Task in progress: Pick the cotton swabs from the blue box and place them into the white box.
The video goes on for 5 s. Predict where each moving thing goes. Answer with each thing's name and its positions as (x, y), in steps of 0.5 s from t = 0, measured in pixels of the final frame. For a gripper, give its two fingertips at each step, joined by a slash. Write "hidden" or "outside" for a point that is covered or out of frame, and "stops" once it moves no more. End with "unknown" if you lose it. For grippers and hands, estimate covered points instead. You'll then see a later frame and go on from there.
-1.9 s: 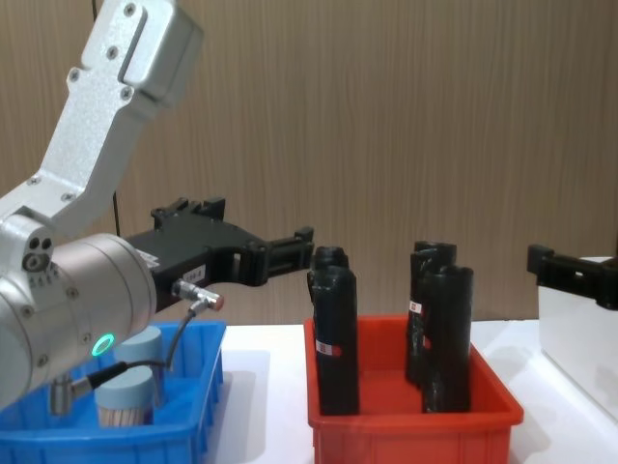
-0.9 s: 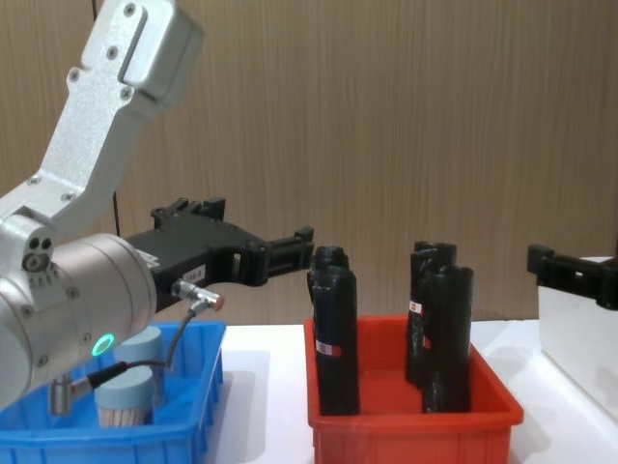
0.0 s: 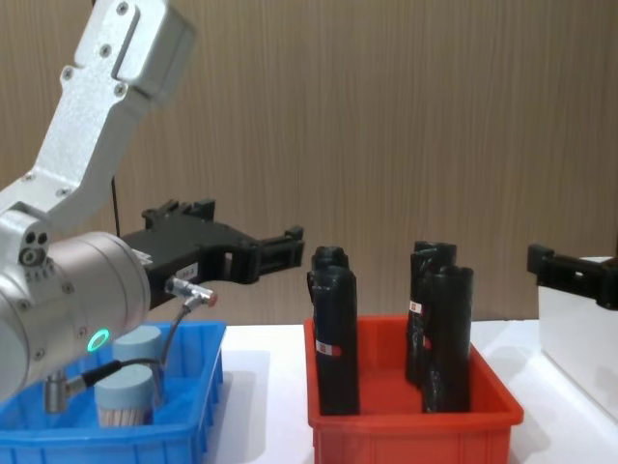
clear swab jar with blue lid: (127, 410) (127, 410) (127, 410) (127, 410) (127, 410) (127, 410) (127, 410) (127, 410) (127, 410) (128, 410) (139, 383)
left gripper: (298, 246)/(209, 216) (248, 285)/(157, 261) (197, 325)/(106, 305) (169, 343)/(81, 327) (141, 361)/(57, 348) (122, 375)/(41, 365) (140, 377)/(63, 366) (158, 379)/(85, 368) (167, 382)/(100, 372) (162, 387)/(105, 378) (170, 362)/(118, 354)

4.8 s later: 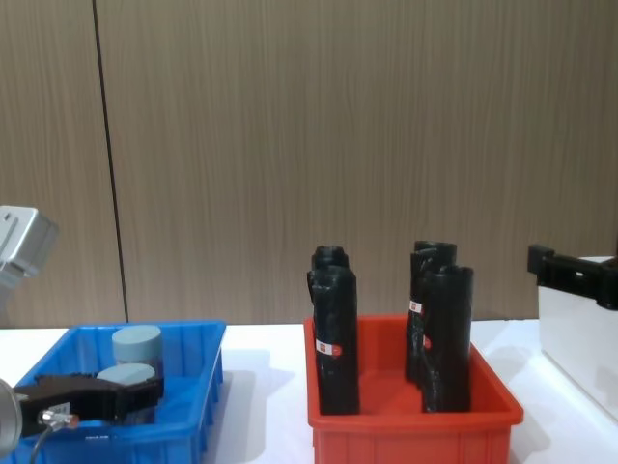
clear swab jar with blue lid: (128, 410) (155, 342) (191, 274) (264, 243) (330, 226) (368, 225) (379, 223) stops
left gripper: (159, 390)/(108, 382) (186, 321)/(132, 313) (222, 252)/(166, 243) (293, 214)/(248, 210) (359, 191)/(326, 191) (398, 189)/(375, 189) (409, 187)/(387, 186) (411, 187)/(389, 186) stops
right gripper: (533, 262)/(616, 245) (533, 262)/(616, 245) (533, 262)/(616, 245) (533, 262)/(616, 245) (533, 262)/(616, 245) (531, 263)/(616, 245) (511, 267)/(599, 248) (464, 275)/(547, 255) (418, 283)/(494, 262) (390, 279)/(458, 259) (368, 273)/(425, 254)

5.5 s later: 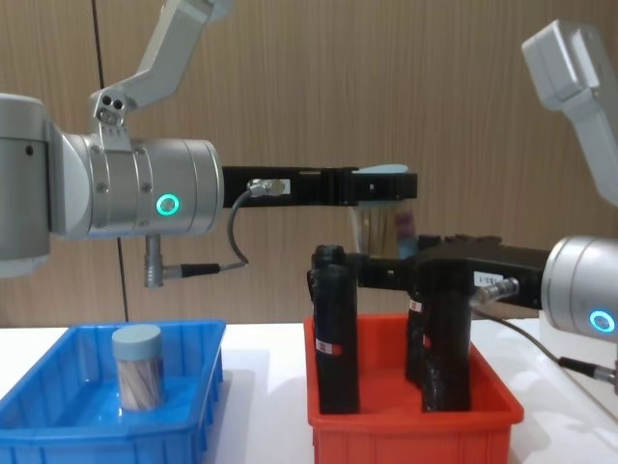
clear swab jar with blue lid: (383, 223) (384, 224) (378, 223) (377, 221) (407, 231) (497, 247) (576, 246) (614, 244) hidden hidden hidden
left gripper: (414, 187)/(391, 186) (414, 187)/(391, 186) (419, 187)/(388, 186) (423, 187)/(363, 186) stops
right gripper: (349, 268)/(404, 249) (344, 262)/(379, 247) (340, 258)/(371, 246) (340, 256)/(371, 245) (377, 264)/(408, 253) (467, 278)/(509, 269) (554, 274)/(588, 268) (606, 271)/(616, 266) outside outside outside

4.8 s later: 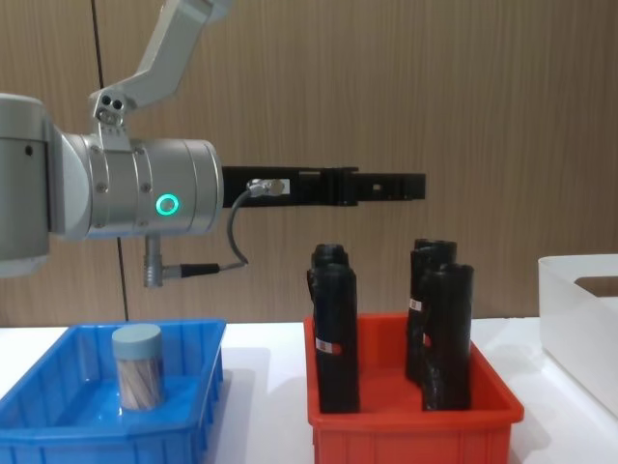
left gripper: (423, 187)/(363, 186) (416, 196)/(353, 192) (382, 221)/(310, 206) (348, 246)/(267, 219) (330, 246)/(246, 217) (312, 246)/(224, 215) stops
right gripper: outside outside outside (592, 281)/(616, 268) (565, 273)/(616, 257) (537, 264)/(616, 247) (532, 262)/(616, 245) (530, 264)/(616, 247) (507, 280)/(586, 261) (478, 293)/(549, 275) (456, 298)/(522, 282)

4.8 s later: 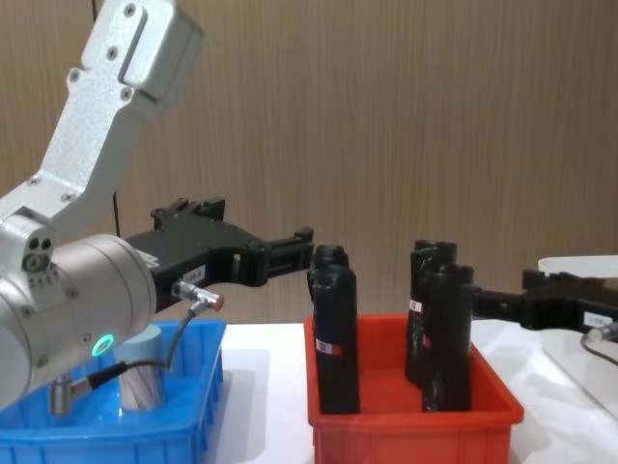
black roll of garbage bags: (447, 343) (447, 343) (447, 343) (447, 343) (443, 343) (437, 342) (437, 325) (464, 268) (496, 219) hidden hidden
right gripper: (461, 300)/(528, 283) (449, 295)/(513, 281) (438, 290)/(498, 278) (426, 288)/(482, 277) (411, 290)/(459, 279) (402, 288)/(438, 278) (408, 265)/(436, 258) (437, 205)/(468, 197) (469, 156)/(503, 147) outside outside

